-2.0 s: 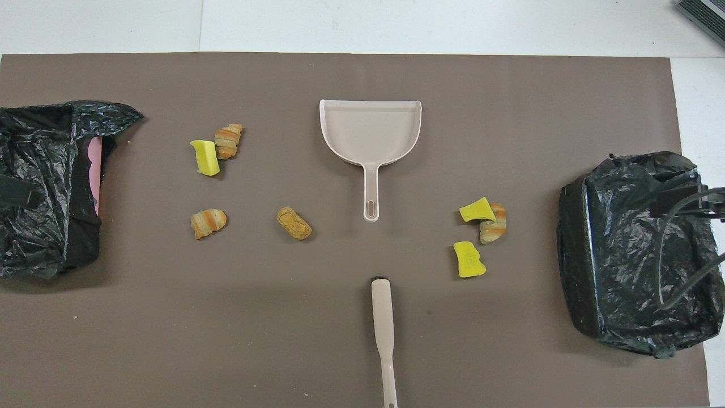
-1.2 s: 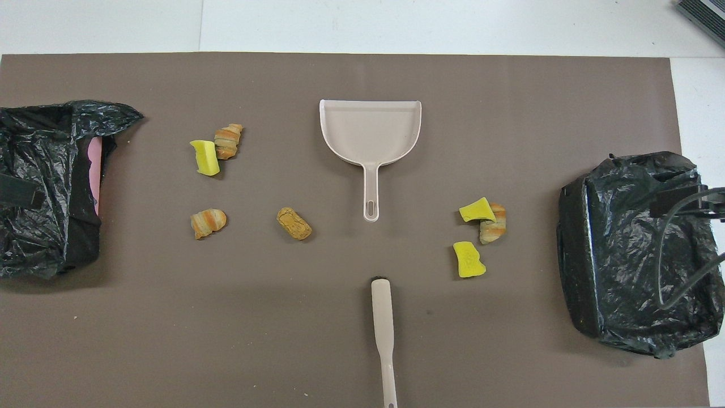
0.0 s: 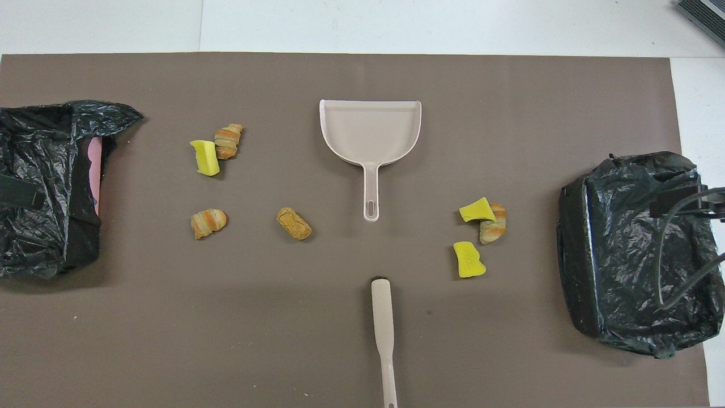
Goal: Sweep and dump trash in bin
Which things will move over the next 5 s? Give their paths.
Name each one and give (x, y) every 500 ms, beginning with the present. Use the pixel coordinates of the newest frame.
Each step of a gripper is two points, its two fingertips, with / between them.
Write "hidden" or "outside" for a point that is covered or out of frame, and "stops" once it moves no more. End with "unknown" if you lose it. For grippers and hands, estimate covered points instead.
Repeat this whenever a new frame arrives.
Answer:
beige dustpan: (370, 142) (370, 142) (370, 142) (370, 142) (370, 142) (370, 142) (370, 142) (370, 142) (370, 142) (371, 140) (385, 126)
beige hand brush: (384, 342) (384, 342) (384, 342) (384, 342) (384, 342) (384, 342) (384, 342) (384, 342) (384, 342) (385, 340) (352, 314)
robot's left gripper: (34, 200)/outside (34, 203)/outside (38, 204)/outside (145, 248)/(79, 230) (263, 314)/(204, 302) (357, 360)/(304, 354) (408, 377)/(360, 375) (409, 383)/(363, 383) (411, 393)/(371, 392) (397, 394)/(384, 394) (367, 362)/(354, 364)
robot's right gripper: outside/(659, 209) outside/(659, 209) (705, 194)/(641, 203) (608, 175)/(559, 188) (531, 191)/(490, 199) (506, 197)/(464, 204) (482, 181)/(439, 180) (412, 158)/(369, 154) (395, 176)/(354, 174) (383, 192)/(359, 191) (404, 179)/(390, 179)

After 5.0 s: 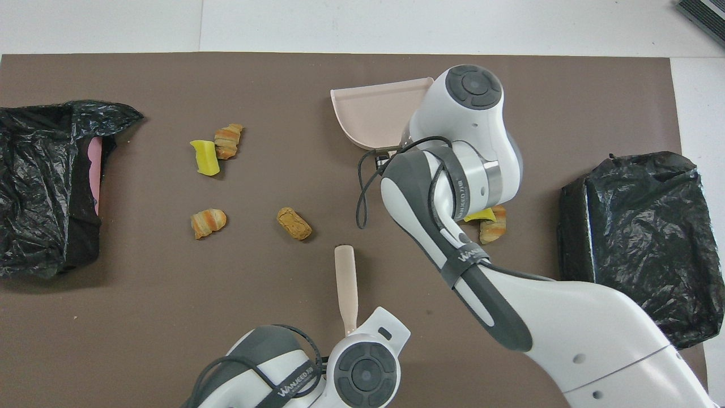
beige dustpan: (386, 125) (439, 133) (388, 197) (357, 222) (352, 221) (352, 221) (352, 221) (352, 220) (349, 216) (343, 204) (342, 200)
beige hand brush: (349, 312) (296, 263) (213, 217) (151, 211) (174, 233) (247, 254) (307, 255) (281, 223) (192, 183) (144, 165) (165, 171)
yellow-green sponge piece: (205, 156) (205, 156) (205, 156) (178, 155) (192, 157) (196, 166) (196, 167) (196, 167) hidden (196, 167) (205, 172)
small striped croissant: (207, 223) (207, 223) hidden (207, 223) (207, 223) (274, 229) (353, 233) (349, 220) (346, 214) (339, 203) (337, 199)
brown nugget: (294, 223) (294, 223) (294, 223) (294, 223) (293, 223) (297, 217) (346, 196) (358, 194) (355, 189) (349, 178) (346, 175)
robot's left gripper: (363, 360)/(350, 361) (308, 306)/(295, 308) (220, 258)/(206, 260) (155, 253)/(142, 254) (174, 274)/(161, 274) (243, 295)/(230, 293) (321, 305)/(309, 302) (283, 271)/(270, 269) (187, 223)/(173, 222) (125, 204)/(112, 200) (144, 207)/(133, 202)
robot's right gripper: (408, 177)/(394, 178) (502, 179)/(491, 189) (457, 221)/(452, 234) (425, 238)/(420, 252) (420, 239)/(415, 252) (420, 239)/(415, 252) (420, 239)/(415, 252) (420, 239)/(415, 252) (416, 236)/(410, 249) (408, 224)/(402, 236) (405, 221)/(399, 234)

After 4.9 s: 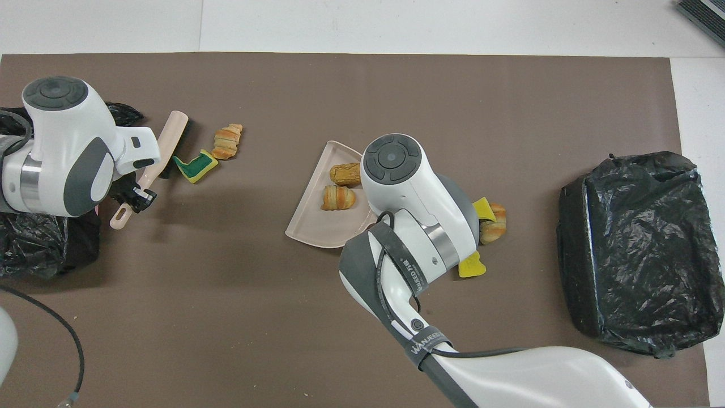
beige dustpan: (342, 199) (341, 200) (341, 201) (341, 201) (342, 204) (352, 207) (352, 207) (352, 207) (352, 207) (361, 200) (401, 181)
beige hand brush: (152, 168) (210, 180) (271, 205) (303, 223) (253, 219) (229, 257) (259, 276) (291, 281) (296, 271) (295, 294) (310, 333)
yellow-green sponge piece: (196, 167) (237, 193) hidden hidden (279, 230) (281, 231) (300, 236) (321, 236) (328, 235) (333, 227) (369, 211)
small striped croissant: (228, 141) (263, 155) (308, 184) (341, 201) (323, 193) (331, 200) (333, 202) (334, 201) (336, 200) (343, 193) (382, 175)
small striped croissant: (338, 198) (336, 199) (344, 212) (350, 224) (348, 228) (359, 227) (359, 227) (361, 226) (362, 226) (369, 220) (407, 207)
brown nugget: (347, 175) (346, 175) (351, 188) (359, 191) (360, 192) (365, 189) (365, 189) (365, 189) (365, 189) (373, 183) (416, 166)
robot's left gripper: (137, 208)/(126, 203) (184, 214)/(174, 208) (256, 248)/(247, 241) (291, 263)/(280, 258) (252, 264)/(239, 262) (231, 302)/(218, 303) (256, 325)/(243, 325) (308, 328)/(295, 327) (304, 316)/(291, 316) (302, 332)/(289, 334) (324, 389)/(310, 390)
robot's right gripper: (407, 221)/(400, 233) (405, 222)/(399, 234) (405, 222)/(399, 235) (405, 222)/(399, 234) (409, 214)/(406, 228) (417, 205)/(416, 219) (417, 205)/(416, 219) (417, 205)/(416, 219) (417, 205)/(416, 219) (418, 205)/(417, 219) (468, 186)/(464, 201)

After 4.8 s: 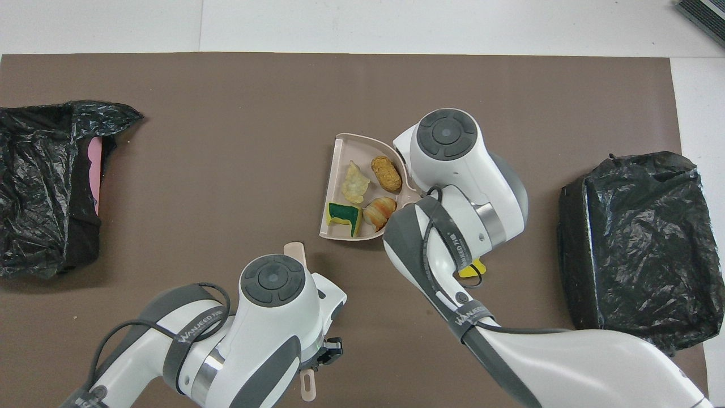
beige dustpan: (373, 189) (450, 168) (578, 186) (682, 216) (691, 243) (694, 261) (712, 265) (698, 251) (636, 213) (558, 182) (473, 158)
beige hand brush: (301, 317) (326, 361) stops
yellow-green sponge piece: (343, 218) (413, 198) (535, 219) (636, 247) (634, 275) (619, 295) (617, 301) (617, 301) (617, 301) hidden hidden
small striped croissant: (355, 182) (431, 161) (553, 179) (654, 210) (645, 238) (623, 260) (619, 268) (624, 269) hidden hidden hidden
small striped croissant: (379, 212) (455, 198) (579, 220) (684, 247) (677, 267) (653, 276) (644, 272) (647, 273) hidden hidden hidden
brown nugget: (386, 173) (468, 154) (593, 170) (697, 197) (671, 218) (631, 228) (617, 226) (617, 226) hidden hidden hidden
robot's left gripper: (314, 365)/(301, 367) outside outside outside outside outside (349, 333)/(304, 330) (301, 207)/(254, 199) (168, 149)/(107, 138) (67, 175)/(0, 167) (63, 168)/outside
robot's right gripper: (441, 193)/(438, 207) (536, 181)/(532, 197) (672, 199)/(670, 217) outside outside outside outside outside outside (611, 266)/(590, 273) (481, 227)/(463, 227)

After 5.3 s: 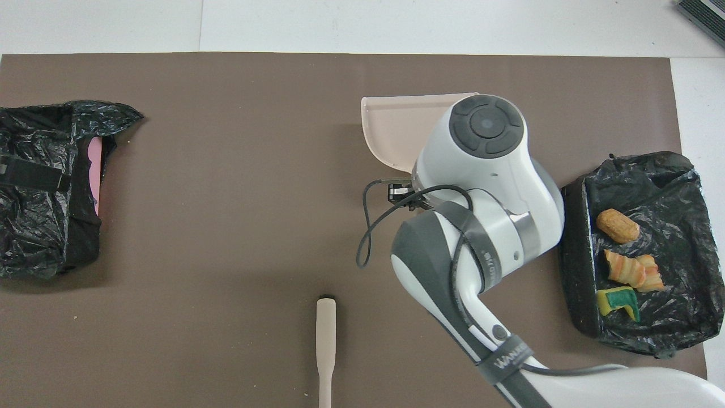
beige dustpan: (424, 143) (350, 148) (327, 156) (328, 160) stops
beige hand brush: (326, 360) (326, 360) (326, 360) (326, 360) hidden (326, 360) (326, 360) (327, 360) (338, 359) (404, 343) (485, 299)
robot's left gripper: (62, 181)/outside (60, 202)/outside (50, 209)/outside (49, 209)/outside (63, 197)/outside (181, 161)/(125, 145) (285, 166)/(236, 157) (334, 207)/(292, 198) (338, 215)/(297, 209) (338, 216)/(307, 211) (329, 213)/(315, 210)
robot's right gripper: (431, 206)/(415, 205) (354, 209)/(339, 208) (334, 214)/(320, 213) (344, 225)/(299, 224) (343, 284)/(295, 286) (346, 360)/(299, 366) (350, 392)/(306, 402) (343, 398)/(323, 403) (354, 396)/(342, 399) (417, 395)/(403, 398) (511, 344)/(496, 345)

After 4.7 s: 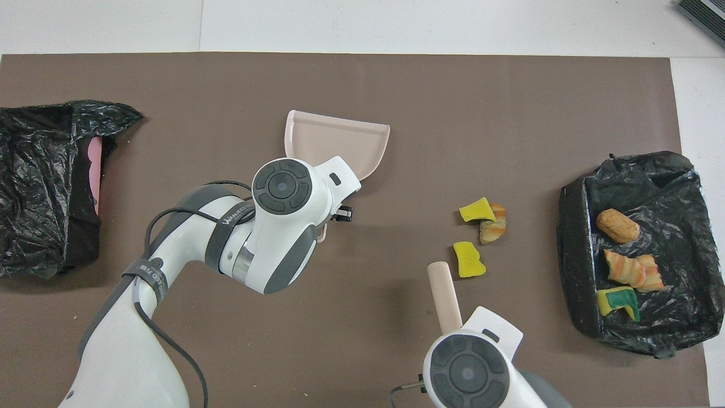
beige dustpan: (333, 158) (334, 160) (325, 188) (324, 218) (330, 249) (334, 255) (339, 259) (345, 260) (343, 263) (338, 264) (336, 262)
beige hand brush: (453, 331) (515, 268) (543, 233) (539, 236) (506, 249) (429, 261) (385, 256) (440, 288) (456, 318) (410, 315) (365, 303)
yellow sponge piece: (477, 211) (477, 211) (477, 211) (477, 211) (473, 213) (383, 226) (328, 253) (351, 264) (359, 271) (351, 272) (323, 268)
small striped croissant: (493, 224) (493, 224) (493, 224) (493, 224) (486, 229) (402, 239) (350, 251) (377, 243) (389, 241) (385, 234) (372, 224)
yellow sponge piece: (468, 260) (468, 260) (468, 260) (468, 260) (468, 260) (431, 273) (423, 279) (423, 280) (423, 280) (388, 273) (344, 262)
robot's left gripper: (330, 214)/(316, 212) (319, 218)/(305, 214) (282, 235)/(271, 224) (264, 246)/(258, 231) (264, 270)/(261, 254) (267, 276)/(265, 261) (271, 278)/(268, 263) (279, 275)/(278, 260) (276, 273)/(276, 258) (270, 270)/(270, 255) (268, 269)/(268, 255)
robot's right gripper: (469, 379)/(455, 381) (534, 305)/(520, 307) (558, 267)/(544, 268) (555, 268)/(541, 269) (517, 278)/(505, 278) (429, 295)/(419, 295) (382, 292)/(373, 291) (459, 319)/(446, 319) (470, 363)/(457, 362) (424, 350)/(413, 350) (357, 333)/(346, 332)

